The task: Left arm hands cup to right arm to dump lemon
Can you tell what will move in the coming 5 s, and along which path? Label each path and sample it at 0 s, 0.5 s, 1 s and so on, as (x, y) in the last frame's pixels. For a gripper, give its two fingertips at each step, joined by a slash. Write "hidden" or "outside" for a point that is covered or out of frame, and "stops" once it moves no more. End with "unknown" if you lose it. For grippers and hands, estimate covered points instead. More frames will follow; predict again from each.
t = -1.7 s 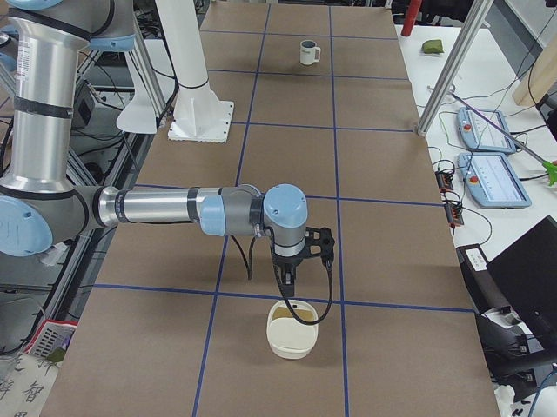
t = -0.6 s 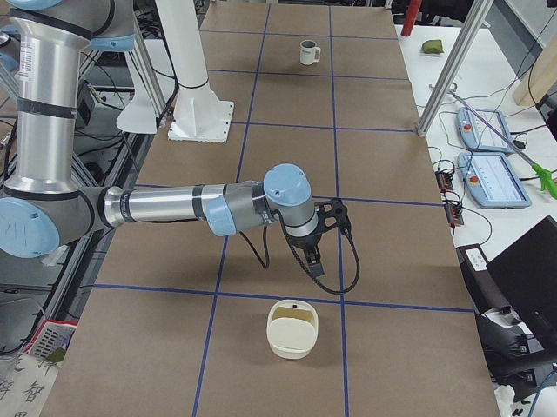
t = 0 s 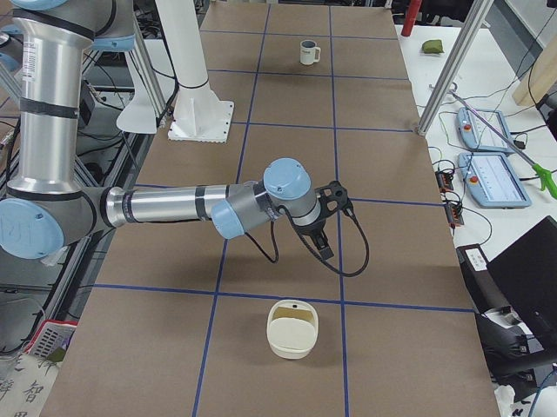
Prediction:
white mug: (309, 52) (309, 52) (309, 52) (309, 52) (309, 52) (309, 50) (310, 48) (325, 48) (343, 48) (348, 53) (343, 63)
robot's left gripper: outside (322, 7)/(318, 14) (313, 31)/(312, 38) (310, 40)/(308, 47) (312, 44)/(311, 46) (310, 43)/(310, 44) (314, 38)/(313, 38) (328, 36)/(328, 36) (344, 35)/(344, 35) (347, 44)/(348, 44) (340, 55)/(340, 55)
robot's right gripper: (315, 223)/(329, 249) (322, 187)/(337, 209) (324, 175)/(339, 196) (325, 175)/(339, 195) (325, 175)/(339, 195) (325, 175)/(339, 195) (332, 159)/(349, 177) (337, 134)/(356, 145) (334, 101)/(351, 108) (327, 86)/(341, 93) (325, 85)/(338, 90)

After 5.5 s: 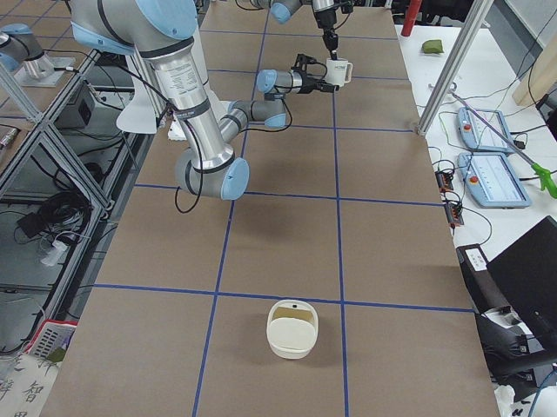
white mug: (338, 72) (336, 74) (335, 76) (334, 76) (332, 77) (331, 78) (330, 78) (328, 79) (341, 102) (344, 128) (324, 167)
robot's left gripper: (334, 63)/(334, 63) (330, 66)/(331, 66) (329, 66)/(329, 66) (327, 68)/(327, 68) (324, 70)/(325, 70) (323, 70)/(323, 70) (321, 66)/(324, 67) (328, 44)/(330, 48) (336, 23)/(333, 30) (337, 5)/(331, 14) (336, 4)/(330, 12)
robot's right gripper: (325, 83)/(338, 88) (325, 82)/(338, 87) (324, 83)/(337, 88) (323, 83)/(336, 88) (323, 84)/(336, 89) (323, 85)/(336, 89) (322, 85)/(334, 89) (322, 85)/(333, 94) (337, 101)/(347, 112) (337, 131)/(348, 146) (316, 164)/(324, 184)

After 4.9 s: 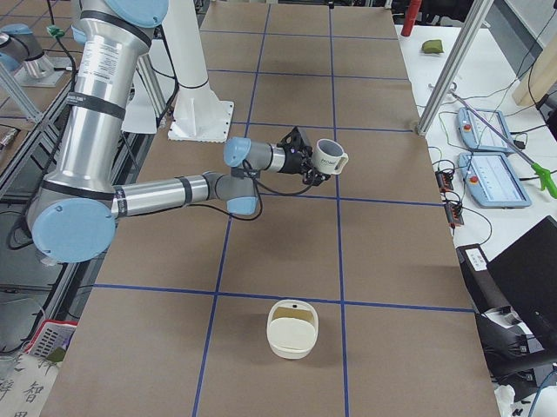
white mug: (329, 157) (303, 212) (288, 247) (283, 264) (286, 265) (288, 265) (291, 266) (291, 270) (291, 272) (290, 269) (289, 267)
yellow-green lemon: hidden (288, 236) (284, 247) (278, 262) hidden hidden hidden hidden hidden hidden hidden
robot's right gripper: (321, 158)/(330, 177) (297, 205)/(303, 229) (280, 243)/(282, 273) (286, 240)/(284, 267) (295, 231)/(290, 254) (295, 242)/(288, 258) (295, 249)/(288, 258) (298, 257)/(292, 256) (298, 260)/(293, 254) (299, 258)/(293, 250) (295, 258)/(289, 246)

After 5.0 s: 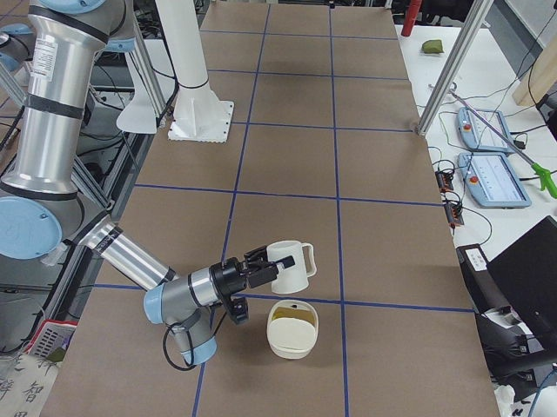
white mug: (289, 267) (287, 267) (284, 263) (282, 258) (280, 254) (286, 246) (295, 237) (304, 228) (343, 179) (370, 138) (367, 117)
robot's left gripper: (337, 4)/(331, 12) (337, 4)/(331, 12) (337, 4)/(331, 12) (336, 4)/(330, 12) (336, 4)/(330, 13) (336, 4)/(330, 12) (336, 4)/(330, 13) (336, 5)/(330, 13) (335, 6)/(330, 13) (338, 7)/(335, 12) (335, 23)/(337, 25)
robot's right gripper: (294, 258)/(288, 246) (293, 259)/(287, 245) (290, 246)/(282, 238) (281, 227)/(275, 234) (277, 231)/(276, 253) (277, 243)/(281, 273) (273, 252)/(284, 278) (293, 230)/(308, 252) (339, 174)/(356, 193) (359, 140)/(375, 154) (359, 119)/(372, 129)

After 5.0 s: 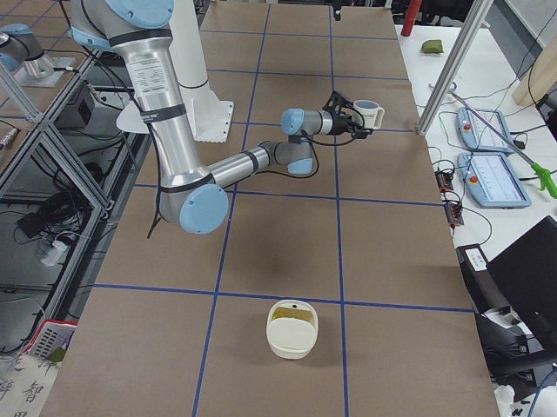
white mug: (366, 115) (364, 102) (360, 93) (353, 92) (347, 91) (345, 91) stops
robot's left gripper: (335, 24)/(337, 27) (334, 36)/(339, 37) (334, 54)/(342, 55) (338, 65)/(345, 66) (337, 72)/(341, 73) (337, 74)/(340, 75) (337, 75)/(340, 76) (336, 76)/(339, 77) stops
robot's right gripper: (359, 117)/(372, 128) (361, 105)/(372, 114) (354, 97)/(363, 105) (345, 97)/(353, 104) (342, 95)/(350, 103) (342, 95)/(350, 102) stops

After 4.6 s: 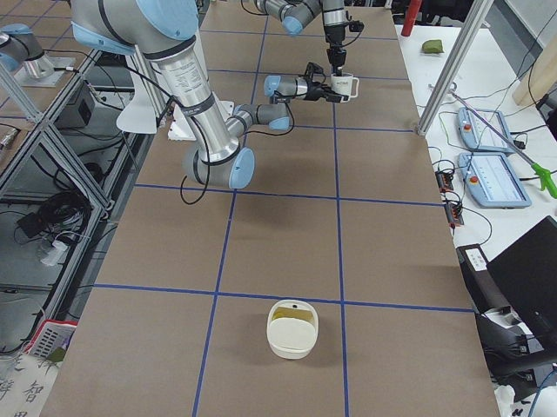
white mug: (343, 88) (343, 88) (342, 88) (342, 88) (341, 89) (343, 88) (345, 87) (349, 84) (353, 80) (347, 72) (335, 62)
robot's left gripper: (336, 78)/(338, 79) (336, 79)/(338, 80) (336, 80)/(337, 80) (336, 80)/(337, 80) (337, 80)/(337, 80) (337, 80)/(337, 80) (340, 79)/(340, 79) (346, 76)/(347, 76) (350, 71)/(350, 71) (343, 62)/(343, 62) (333, 52)/(333, 52)
robot's right gripper: (339, 92)/(348, 99) (340, 92)/(348, 99) (339, 93)/(348, 99) (336, 92)/(345, 99) (329, 91)/(337, 98) (313, 89)/(321, 95) (309, 82)/(317, 90) (320, 79)/(328, 87) (338, 87)/(345, 93) (360, 95)/(367, 104) (373, 108)/(381, 120)

